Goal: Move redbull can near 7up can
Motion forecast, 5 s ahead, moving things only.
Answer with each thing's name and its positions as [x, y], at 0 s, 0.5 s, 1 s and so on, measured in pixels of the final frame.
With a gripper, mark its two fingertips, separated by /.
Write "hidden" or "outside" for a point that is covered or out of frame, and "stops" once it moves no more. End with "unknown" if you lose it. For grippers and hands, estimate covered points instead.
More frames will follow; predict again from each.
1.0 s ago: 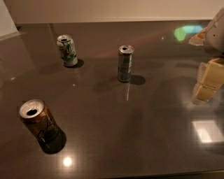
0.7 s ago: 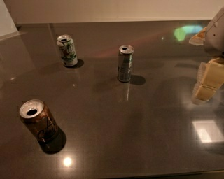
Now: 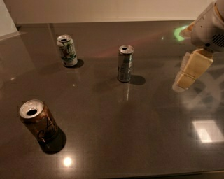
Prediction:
slim silver Red Bull can: [125, 64] [125, 64] [125, 64] [125, 64] [125, 64] [125, 64] [125, 64] [125, 63] [121, 58] [110, 50] [97, 45]
robot gripper: [177, 89]/[181, 34] [163, 81]/[172, 32] [152, 76]/[164, 33] [143, 73]/[156, 35] [135, 72]/[148, 36] [128, 71]/[141, 38] [123, 70]/[135, 40] [121, 64]/[128, 46] [116, 57]/[122, 44] [105, 49]/[111, 36] [93, 43]/[99, 30]

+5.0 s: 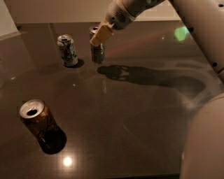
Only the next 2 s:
slim silver Red Bull can: [97, 45] [88, 48] [82, 50] [80, 51] [81, 51]
robot gripper: [93, 43]/[99, 30] [83, 46]/[89, 33] [77, 48]/[83, 35] [74, 50]/[81, 35] [74, 50]/[80, 34]

